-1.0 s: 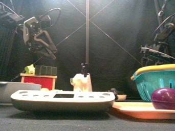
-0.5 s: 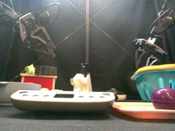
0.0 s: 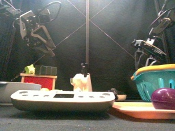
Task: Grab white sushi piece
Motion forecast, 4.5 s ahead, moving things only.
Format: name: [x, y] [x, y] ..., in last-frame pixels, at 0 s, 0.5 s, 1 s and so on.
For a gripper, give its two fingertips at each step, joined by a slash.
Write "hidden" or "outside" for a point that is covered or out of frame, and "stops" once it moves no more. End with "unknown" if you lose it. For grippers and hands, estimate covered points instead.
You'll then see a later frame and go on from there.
left gripper: [55, 48]/[53, 56] [51, 50]/[50, 54] [51, 49]/[49, 50] [51, 48]/[49, 49] [48, 50]/[45, 51] [42, 51]/[40, 52] [40, 51]/[37, 53] [38, 52]/[36, 53] stops
right gripper: [136, 69]/[146, 72] [134, 66]/[143, 71] [130, 61]/[137, 66] [117, 55]/[122, 61] [104, 63]/[108, 68] [88, 73]/[93, 76] [79, 84]/[83, 86] [73, 92]/[76, 93] [71, 95]/[73, 96] [72, 95]/[73, 96]

